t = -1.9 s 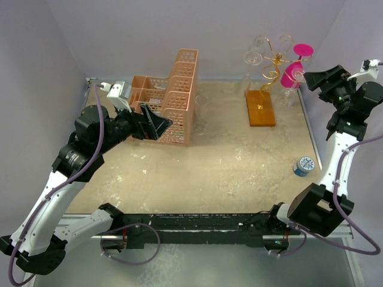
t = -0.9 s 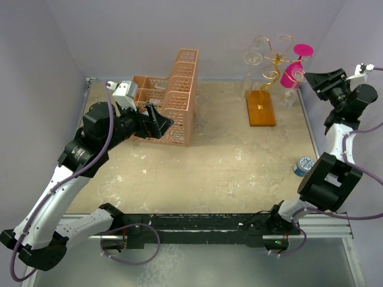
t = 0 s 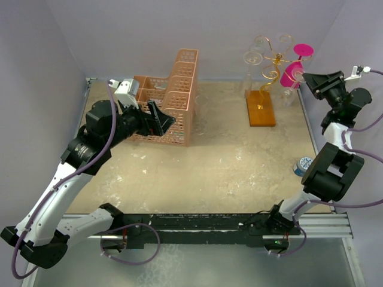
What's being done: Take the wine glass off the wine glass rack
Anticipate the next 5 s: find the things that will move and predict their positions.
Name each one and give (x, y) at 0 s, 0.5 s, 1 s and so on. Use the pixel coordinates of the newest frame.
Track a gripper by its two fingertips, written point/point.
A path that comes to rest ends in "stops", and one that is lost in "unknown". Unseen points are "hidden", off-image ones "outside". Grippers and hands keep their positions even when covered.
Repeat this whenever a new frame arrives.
clear wine glass: (291, 90) (290, 87) (294, 86) (290, 88) (288, 87) (287, 83) (290, 79) (295, 75) (300, 78) (289, 88) (260, 97)
robot's left gripper: (154, 116)/(174, 119) (154, 116)/(174, 119) (154, 116)/(174, 119) (154, 116)/(173, 119) (153, 116)/(173, 119) (154, 116)/(173, 119) (154, 116)/(173, 119) (153, 116)/(173, 119) (153, 117)/(172, 119) (154, 117)/(173, 119) (164, 118)/(181, 119)
robot's right gripper: (304, 74)/(305, 78) (303, 73)/(304, 74) (304, 71)/(304, 72) (301, 74)/(301, 74) (302, 72)/(302, 72) (299, 67)/(298, 68) (305, 62)/(305, 62) (309, 58)/(308, 59) (316, 60)/(315, 61) (326, 81)/(326, 82) (271, 94)/(271, 94)

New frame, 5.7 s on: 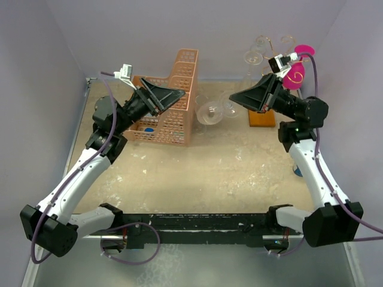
clear wine glass: (217, 110) (213, 106) (209, 103) (206, 102) (205, 107) (203, 107) (200, 105) (194, 101) (195, 102) (196, 105) (194, 110)
robot's left gripper: (178, 97)/(183, 91) (180, 94)/(171, 88) (183, 99)/(172, 95) (187, 106)/(175, 103) (191, 114)/(182, 112) (187, 114)/(183, 114) (182, 113)/(179, 112) (175, 107)/(173, 107) (176, 108)/(174, 107) (175, 109)/(174, 109) (177, 111)/(176, 111)
robot's right gripper: (231, 96)/(231, 96) (227, 89)/(227, 89) (230, 88)/(230, 88) (231, 87)/(230, 87) (231, 89)/(230, 89) (232, 88)/(231, 88) (232, 85)/(230, 84) (228, 76)/(226, 76) (228, 77)/(222, 77) (237, 76)/(226, 78) (253, 78)/(242, 77)

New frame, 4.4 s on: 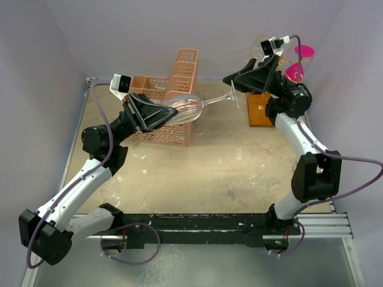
clear wine glass: (196, 105) (194, 108) (193, 122) (194, 138) (196, 152) (207, 144) (203, 137) (200, 134) (200, 133) (200, 130) (200, 129)
robot's left gripper: (176, 109)/(174, 109) (176, 110)/(175, 110) (176, 125)/(176, 124) (175, 148)/(176, 147) (201, 153)/(202, 153) (213, 143)/(215, 144) (210, 134)/(212, 134) (208, 132)/(209, 133) (204, 130)/(212, 132) (205, 123)/(215, 126) (207, 111)/(220, 114)
robot's right gripper: (235, 77)/(224, 78) (252, 77)/(241, 77) (252, 74)/(248, 68) (251, 63)/(253, 60) (259, 45)/(271, 42) (281, 34)/(304, 34) (288, 34)/(314, 35) (287, 36)/(312, 37) (287, 36)/(312, 37) (287, 37)/(312, 38) (285, 38)/(310, 38)

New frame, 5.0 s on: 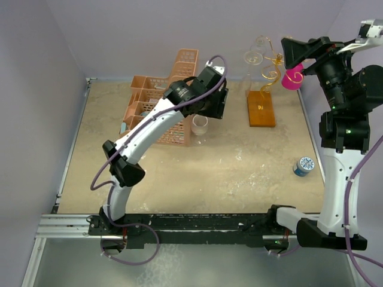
robot's left gripper: (207, 112)/(220, 114) (183, 94)/(201, 98) (146, 101)/(166, 103) (126, 104)/(147, 103) (131, 106)/(152, 105) (132, 107)/(153, 106) (133, 108)/(154, 107) stops
robot's right gripper: (286, 38)/(311, 38) (272, 44)/(294, 45) (223, 71)/(241, 67) (200, 108)/(216, 107) (203, 114)/(213, 113) (204, 119)/(209, 118) (208, 118)/(210, 118) (210, 118)/(211, 118) (207, 118)/(210, 117) (201, 111)/(214, 109) (225, 59)/(247, 61)

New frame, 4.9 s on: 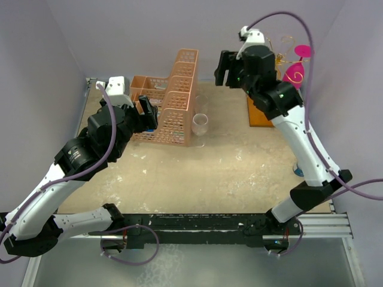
clear champagne flute: hidden (247, 77) (247, 77) (248, 77) (249, 77) (251, 77) (255, 76) (255, 77) (250, 78) stops
pink wine glass: (296, 69) (296, 69) (296, 69) (296, 69) (296, 69) (296, 69) (296, 69) (295, 69) (292, 68) (289, 67) (288, 66)
robot's left gripper: (134, 108)/(155, 107) (132, 109)/(159, 108) (136, 109)/(163, 109) (138, 110)/(164, 110) stops
robot's right gripper: (216, 72)/(236, 72) (251, 38)/(277, 42) (262, 41)/(278, 46) (258, 52)/(268, 55) (258, 53)/(265, 56) (256, 56)/(260, 57) (258, 55)/(258, 55) (260, 58)/(261, 59) (257, 60)/(257, 61) (258, 59)/(258, 60) (262, 57)/(262, 57)

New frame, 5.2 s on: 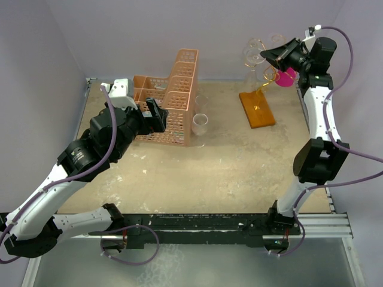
clear champagne flute: (251, 74) (251, 75) (248, 75) (246, 74) (246, 72) (254, 72) (256, 76) (254, 78) (249, 88) (246, 106) (244, 115)
robot's left gripper: (140, 111)/(166, 111) (140, 111)/(166, 111) (141, 112)/(166, 111) (141, 112)/(166, 111) (140, 112)/(166, 111) (141, 112)/(167, 112) (146, 113)/(171, 112) (157, 112)/(180, 110) (204, 107)/(222, 103) (232, 105)/(245, 99) (240, 102)/(247, 97)
robot's right gripper: (262, 53)/(262, 54) (262, 56)/(262, 56) (256, 53)/(256, 54) (254, 52)/(254, 52) (255, 49)/(255, 50) (268, 50)/(268, 50) (268, 55)/(268, 55) (268, 57)/(268, 57) (260, 66)/(260, 66) (255, 90)/(255, 90) (252, 98)/(253, 99)

